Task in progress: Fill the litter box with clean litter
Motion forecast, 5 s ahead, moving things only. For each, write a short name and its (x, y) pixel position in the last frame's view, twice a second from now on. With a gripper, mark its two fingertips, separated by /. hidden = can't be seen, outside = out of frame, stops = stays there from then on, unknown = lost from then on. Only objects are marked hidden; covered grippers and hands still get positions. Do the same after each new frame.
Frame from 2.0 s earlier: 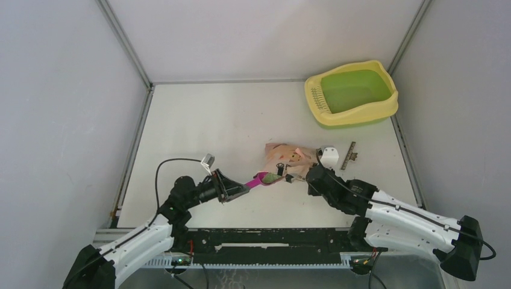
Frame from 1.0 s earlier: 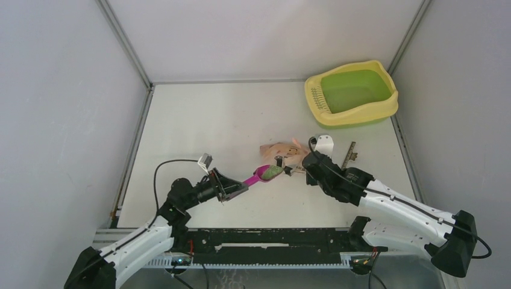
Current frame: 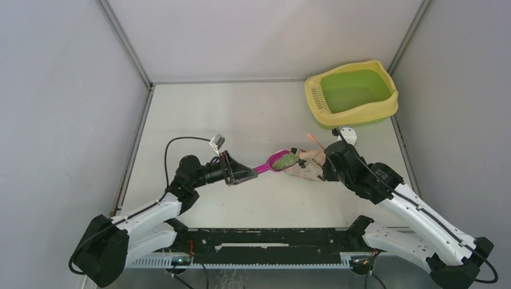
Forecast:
magenta scoop: (276, 162) (275, 161) (273, 162) (271, 164) (269, 165) (270, 162) (274, 142) (286, 114) (300, 93) (311, 81) (318, 91)
peach litter bag: (304, 164) (304, 162) (304, 163) (305, 163) (307, 162) (310, 160) (310, 163) (310, 169) (305, 182) (303, 197) (304, 197)
robot's left gripper: (257, 173)/(257, 171) (255, 170)/(256, 169) (253, 172)/(254, 170) (249, 174)/(250, 173) (248, 178)/(249, 176) (249, 175)/(249, 174) (250, 167)/(250, 165) (267, 126)/(266, 123) (285, 102)/(285, 99) (300, 88)/(301, 85) (310, 99)/(312, 97)
robot's right gripper: (325, 166)/(325, 166) (324, 165)/(324, 165) (322, 165)/(322, 165) (322, 164)/(322, 164) (323, 164)/(323, 164) (327, 164)/(327, 164) (324, 167)/(324, 167) (326, 178)/(326, 178) (314, 195)/(314, 195) (314, 211)/(314, 211) (316, 210)/(316, 210)

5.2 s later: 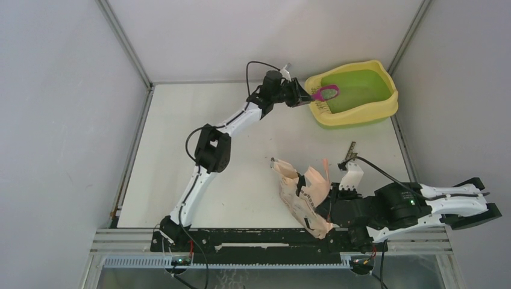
magenta scoop: (319, 95) (324, 96) (325, 97) (328, 92) (335, 87) (309, 80) (261, 63) (226, 80) (215, 93) (211, 101) (214, 104)
peach litter bag: (305, 197) (305, 197) (304, 196) (305, 196) (306, 196) (308, 188) (314, 171) (293, 163) (278, 167) (270, 172) (268, 174)
robot's left gripper: (312, 101)/(314, 100) (317, 104)/(320, 104) (317, 104)/(321, 106) (316, 97)/(319, 100) (325, 98)/(328, 101) (317, 95)/(320, 98) (252, 75)/(256, 74) (210, 98)/(214, 98) (202, 118)/(206, 117) (200, 119)/(204, 117) (205, 121)/(209, 119)
robot's right gripper: (317, 209)/(317, 209) (318, 207)/(318, 207) (316, 207)/(316, 207) (318, 206)/(318, 206) (318, 205)/(318, 205) (317, 204)/(317, 204) (316, 179)/(316, 179) (290, 159)/(290, 159) (246, 198)/(264, 181) (336, 105)/(359, 111) (330, 99)/(335, 101)

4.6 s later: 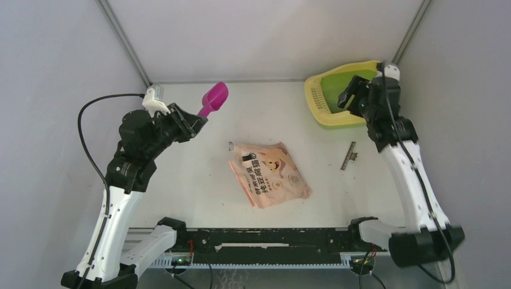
yellow and green litter box: (351, 94) (351, 94) (351, 94) (349, 95) (337, 97) (326, 98) (321, 99) (320, 99) (322, 99) (324, 99) (330, 101)
robot's right gripper: (339, 96)/(358, 103) (329, 89)/(333, 91) (330, 98)/(334, 99) (326, 104)/(330, 105) (304, 103)/(308, 103) (290, 101)/(293, 101) (284, 102)/(287, 102) (296, 100)/(307, 101) (331, 98)/(341, 101) (342, 100)/(352, 103) (351, 101)/(360, 104)

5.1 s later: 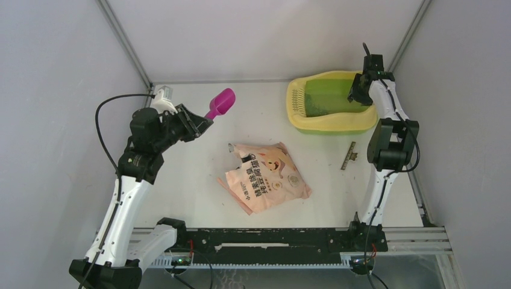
magenta scoop: (218, 106) (219, 107) (220, 108) (220, 107) (220, 106) (217, 109) (211, 116) (207, 122) (207, 125) (208, 129) (208, 134)
yellow and green litter box: (332, 102) (332, 102) (332, 102) (322, 101) (312, 100) (307, 100) stops
robot's left gripper: (207, 122)/(211, 120) (208, 122)/(212, 120) (209, 122)/(213, 120) (210, 120)/(214, 119) (210, 120)/(213, 119) (209, 121)/(212, 120) (202, 130)/(206, 129) (196, 140)/(200, 138) (196, 144)/(200, 143) (196, 146)/(200, 144) (197, 150)/(201, 149)
robot's right gripper: (353, 101)/(363, 104) (348, 86)/(361, 92) (389, 103)/(390, 104) (379, 113)/(379, 114) (360, 103)/(361, 104) (354, 115)/(360, 119) (330, 111)/(345, 118) (282, 179)/(297, 183) (253, 209)/(272, 213) (250, 208)/(268, 214) (248, 193)/(261, 201)

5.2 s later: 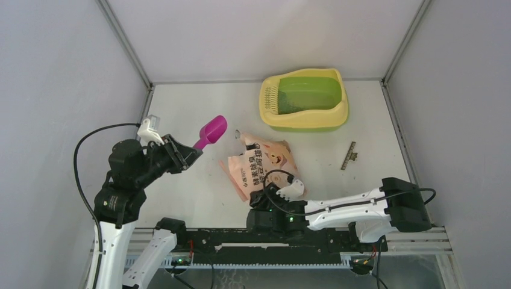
magenta scoop: (208, 135) (209, 134) (209, 135) (209, 135) (209, 136) (211, 138) (213, 140) (214, 141) (214, 143) (214, 146) (213, 150)
peach litter bag: (264, 167) (273, 159) (289, 153) (288, 154) (288, 161) (282, 177) (282, 175) stops
robot's left gripper: (197, 151)/(201, 150) (196, 152)/(200, 151) (197, 152)/(201, 152) (197, 153)/(200, 152) (197, 155)/(200, 154) (197, 157)/(201, 156) (200, 159)/(203, 159) (200, 160)/(203, 160) (201, 163)/(204, 163) (201, 163)/(205, 163) (201, 170)/(204, 169)
robot's right gripper: (253, 193)/(261, 198) (280, 188)/(280, 188) (304, 172)/(304, 172) (309, 179)/(309, 179) (309, 179)/(320, 182) (287, 201)/(302, 210) (264, 207)/(288, 206) (266, 206)/(287, 206) (267, 203)/(287, 202) (270, 198)/(283, 198) (286, 202)/(286, 202)

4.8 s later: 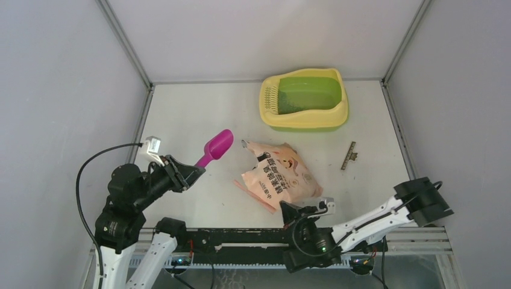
magenta scoop: (213, 149) (213, 151) (212, 153) (210, 153) (207, 153) (203, 157) (202, 159) (202, 160) (202, 159) (204, 158) (212, 161)
peach litter bag: (279, 175) (278, 172) (278, 171) (277, 168) (271, 176) (270, 181) stops
robot's left gripper: (200, 167)/(204, 167) (200, 170)/(204, 170) (200, 171)/(203, 170) (198, 172)/(201, 172) (197, 172)/(201, 171) (194, 175)/(198, 174) (192, 177)/(196, 175) (192, 177)/(196, 175) (193, 176)/(197, 175) stops
robot's right gripper: (282, 202)/(282, 202) (289, 197)/(299, 199) (254, 208)/(279, 198) (271, 202)/(296, 190) (267, 201)/(290, 189) (248, 215)/(265, 199) (251, 219)/(261, 203) (250, 220)/(259, 204) (267, 194)/(278, 184) (267, 185)/(285, 173) (266, 191)/(287, 178)

